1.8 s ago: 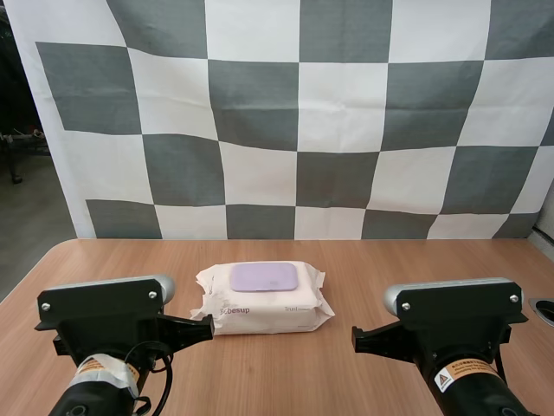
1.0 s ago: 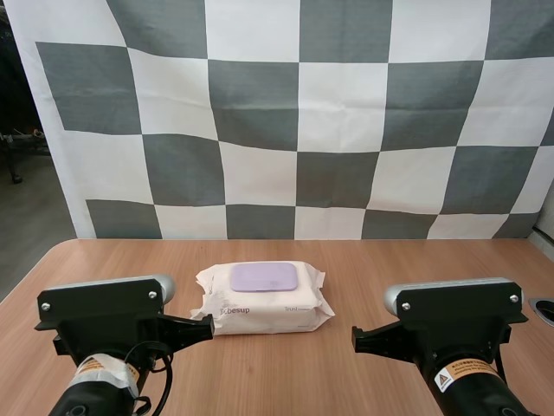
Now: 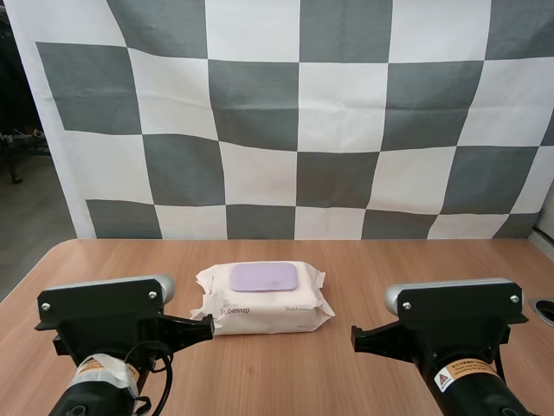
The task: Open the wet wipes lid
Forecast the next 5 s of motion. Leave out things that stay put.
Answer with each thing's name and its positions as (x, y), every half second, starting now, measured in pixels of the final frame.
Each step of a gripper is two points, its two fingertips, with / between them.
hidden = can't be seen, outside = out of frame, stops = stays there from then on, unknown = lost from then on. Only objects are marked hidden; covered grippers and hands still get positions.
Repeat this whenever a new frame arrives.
robot's left gripper: (158, 296)/(158, 296) (159, 284)/(159, 284) (160, 226)/(160, 226) (78, 91)/(78, 91) outside (95, 21)/(95, 21) (144, 218)/(144, 218) (170, 177)/(170, 177) (177, 205)/(177, 205) (174, 254)/(174, 254) (148, 280)/(148, 280)
robot's right gripper: (406, 295)/(406, 295) (398, 283)/(398, 283) (432, 221)/(432, 221) (511, 98)/(511, 98) outside (428, 59)/(428, 59) (424, 174)/(424, 174) (413, 207)/(413, 207) (402, 204)/(402, 204) (399, 206)/(399, 206) (392, 209)/(392, 209)

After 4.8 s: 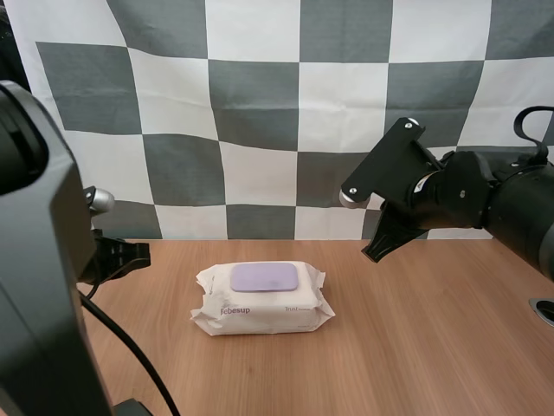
robot's left gripper: (149, 261)/(149, 261) (170, 293)/(180, 296) (197, 292)/(213, 299) (202, 303)/(215, 310) (205, 308)/(219, 314) (211, 316)/(212, 316) (215, 325)/(215, 326) stops
robot's right gripper: (392, 209)/(392, 209) (392, 209)/(392, 209) (392, 209)/(392, 209) (392, 209)/(392, 209) (392, 209)/(392, 209) (376, 227)/(376, 227) (298, 294)/(298, 294) (269, 304)/(269, 304) (258, 296)/(257, 276) (264, 300)/(262, 279) (265, 292)/(265, 272)

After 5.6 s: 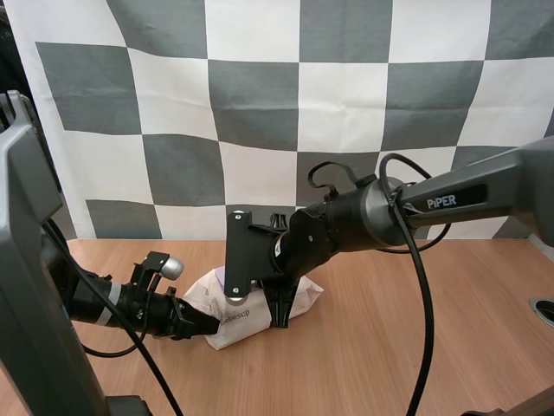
purple wipes lid: (248, 275) (240, 267) (233, 255) (230, 250) stops
robot's left gripper: (214, 329)/(215, 329) (216, 334)/(216, 335) (216, 335)/(216, 335) (216, 336)/(216, 336) (216, 333)/(216, 334) (197, 292)/(212, 299) (168, 227)/(186, 233) (122, 169)/(122, 169) (52, 184)/(52, 184) (90, 279)/(90, 279) (123, 258)/(123, 258)
robot's right gripper: (263, 281)/(263, 278) (256, 267)/(256, 266) (243, 240)/(244, 240) (238, 247)/(238, 247) (256, 237)/(256, 237) (257, 235)/(268, 212) (306, 178)/(313, 166) (387, 150)/(387, 149) (437, 113)/(437, 113) (432, 198)/(432, 198) (410, 258)/(410, 258)

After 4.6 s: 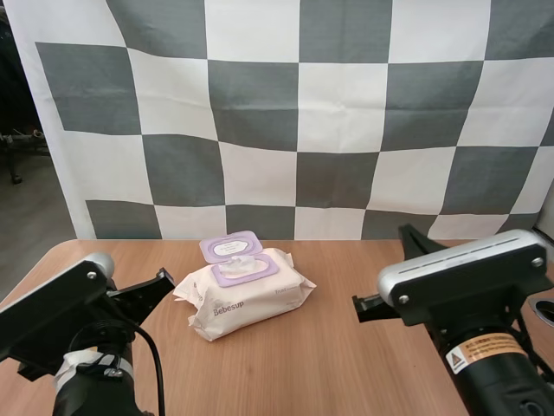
robot's left gripper: (105, 283)/(105, 282) (133, 258)/(133, 258) (190, 285)/(190, 285) (177, 286)/(177, 286) (159, 291)/(159, 291) (163, 295)/(163, 295) (180, 296)/(181, 296) (165, 295)/(165, 295) stops
robot's right gripper: (413, 226)/(413, 226) (408, 262)/(408, 262) (406, 262)/(406, 262) (398, 285)/(398, 285) (395, 295)/(395, 295) (396, 293)/(396, 293) stops

